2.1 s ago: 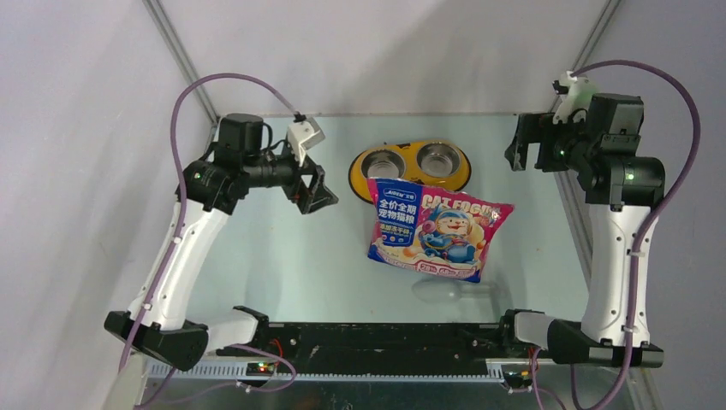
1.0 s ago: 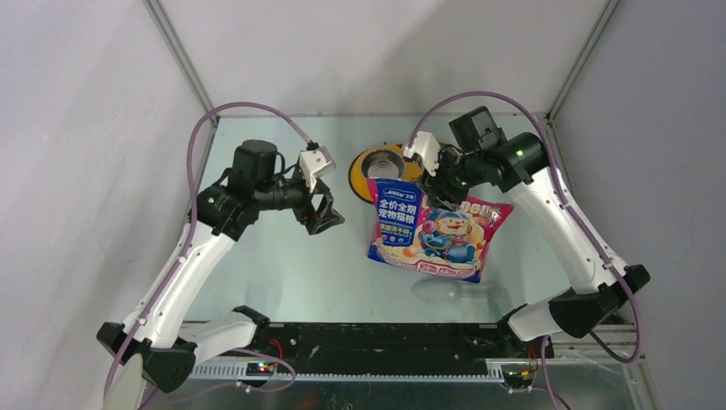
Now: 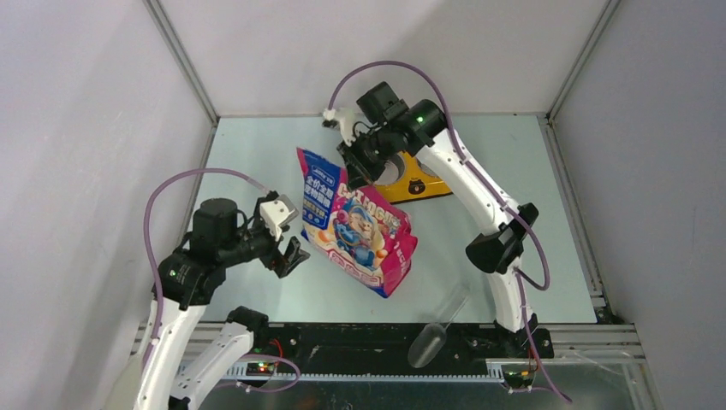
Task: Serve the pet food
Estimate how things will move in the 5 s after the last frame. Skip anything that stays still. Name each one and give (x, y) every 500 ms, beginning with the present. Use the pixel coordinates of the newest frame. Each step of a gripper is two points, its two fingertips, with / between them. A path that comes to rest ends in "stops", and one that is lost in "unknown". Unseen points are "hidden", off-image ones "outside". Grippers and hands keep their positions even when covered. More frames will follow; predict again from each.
clear plastic scoop: (437, 331) (437, 331) (437, 331) (437, 331) (438, 333) (434, 300) (459, 267) (473, 256) stops
robot's left gripper: (290, 228)/(310, 252) (300, 241)/(316, 262) (292, 226)/(311, 252) (282, 224)/(303, 249) (278, 221)/(301, 245) (274, 215)/(298, 238) (270, 206)/(297, 226) (266, 212)/(293, 224) (260, 200)/(291, 217) (288, 170)/(313, 191) (291, 190)/(316, 195)
robot's right gripper: (350, 188)/(350, 188) (364, 158)/(372, 149) (456, 275)/(452, 258) (458, 307)/(445, 294) (449, 301)/(444, 297) (457, 286)/(457, 286) (509, 269)/(509, 269) (509, 269)/(509, 269) (493, 239)/(502, 224) (412, 156)/(424, 145) (375, 170)/(387, 163)

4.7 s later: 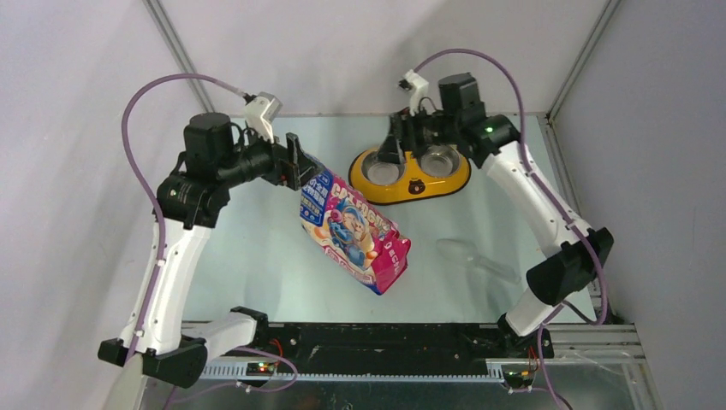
robot's left gripper: (297, 156)/(322, 167) (286, 231)/(298, 227) (311, 253)/(319, 243) (308, 206)/(317, 196) (272, 158)/(289, 151) (312, 157)/(329, 152) (325, 169)/(337, 166) (332, 172)/(337, 170) (332, 173)/(336, 171) (326, 165)/(328, 164) (326, 164)/(328, 162)
robot's right gripper: (375, 158)/(389, 149) (407, 189)/(417, 187) (408, 259)/(415, 256) (384, 251)/(389, 247) (390, 162)/(406, 155) (344, 167)/(360, 160) (372, 174)/(387, 166) (358, 179)/(372, 170) (333, 172)/(350, 163) stops

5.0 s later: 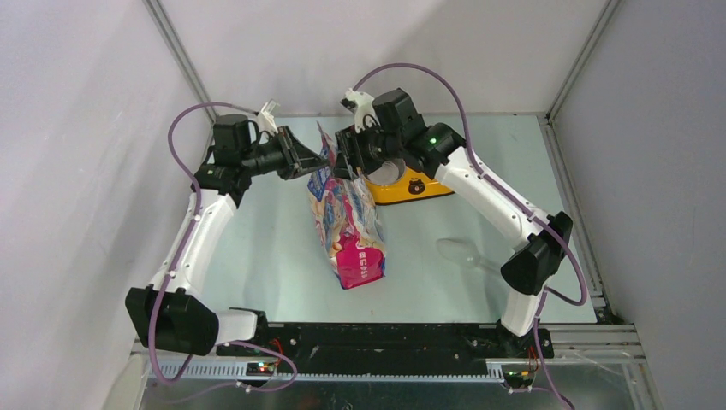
robot's left gripper: (326, 164)/(328, 162) (326, 166)/(326, 165) (325, 166)/(326, 165) (321, 166)/(329, 160) (320, 149)/(328, 144) (330, 150)/(335, 147) (334, 153)/(334, 153) (332, 153)/(332, 153) (311, 164)/(311, 164) (324, 152)/(336, 146) (337, 150)/(345, 147)
robot's right gripper: (333, 174)/(348, 165) (333, 171)/(350, 162) (334, 162)/(349, 156) (336, 167)/(349, 160) (343, 164)/(352, 160) (344, 164)/(348, 162) (343, 162)/(345, 161) (341, 158)/(341, 158) (353, 154)/(357, 152) stops

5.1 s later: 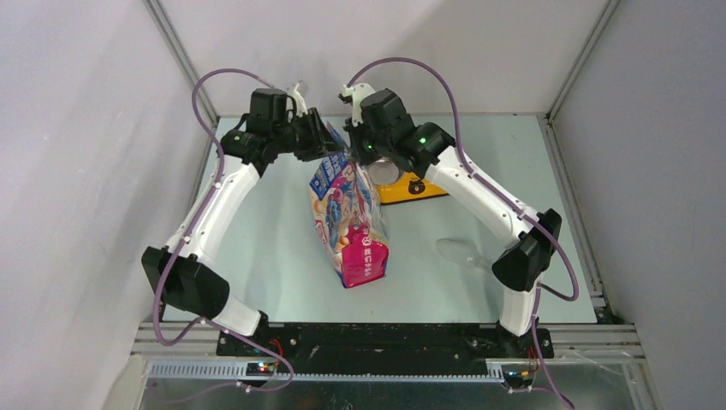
robot's left gripper: (337, 151)/(343, 149) (341, 151)/(348, 148) (350, 150)/(353, 149) (354, 154)/(354, 154) (344, 165)/(344, 165) (327, 166)/(346, 158) (345, 163)/(358, 158) (333, 154)/(348, 147) stops

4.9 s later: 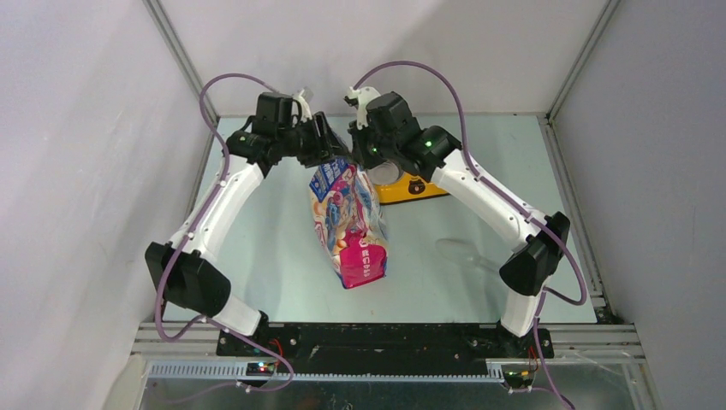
robot's left gripper: (335, 159)/(348, 154) (332, 155)/(341, 150) (343, 150)/(345, 149) (344, 144)/(344, 144) (322, 162)/(322, 162) (316, 161)/(316, 161) (312, 149)/(319, 146) (323, 166)/(339, 163) (318, 163)/(318, 163) (291, 162)/(302, 161) (298, 159)/(318, 158)
robot's right gripper: (352, 158)/(352, 158) (351, 157)/(351, 157) (353, 156)/(353, 156) (352, 155)/(352, 155) (349, 151)/(349, 151) (348, 153)/(356, 145) (344, 162)/(356, 152) (349, 165)/(349, 165) (355, 159)/(355, 159) (363, 159)/(369, 154) (345, 160)/(360, 146)

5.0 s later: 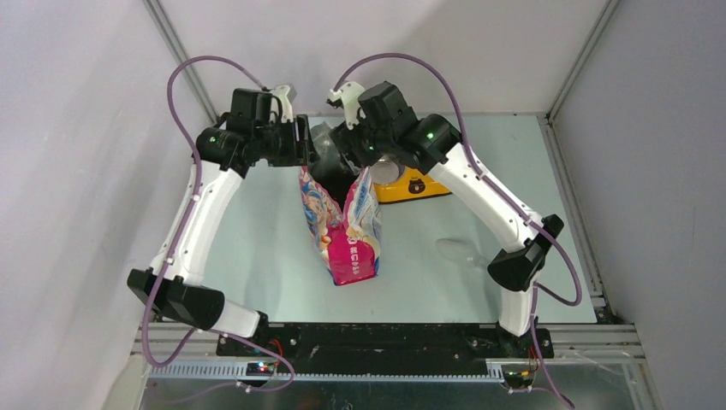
clear plastic scoop: (473, 258) (473, 258) (473, 258) (473, 258) (473, 258) (473, 258) (471, 247) (470, 237) (423, 186) (394, 191) (390, 197)
robot's left gripper: (298, 158)/(319, 158) (275, 116)/(311, 126) (267, 150)/(302, 160) (278, 158)/(310, 170) (279, 166)/(311, 178) (275, 157)/(307, 172) (272, 146)/(304, 164) (277, 139)/(306, 161) (334, 169)/(342, 206) (375, 167)/(375, 193) (391, 178)/(389, 184)
robot's right gripper: (344, 160)/(360, 146) (429, 141)/(459, 128) (466, 235)/(494, 221) (478, 265)/(497, 240) (501, 281)/(516, 254) (498, 280)/(502, 270) (494, 272)/(498, 264) (487, 254)/(489, 251) (437, 207)/(439, 204) (402, 225)/(402, 224) (397, 230)/(397, 229)

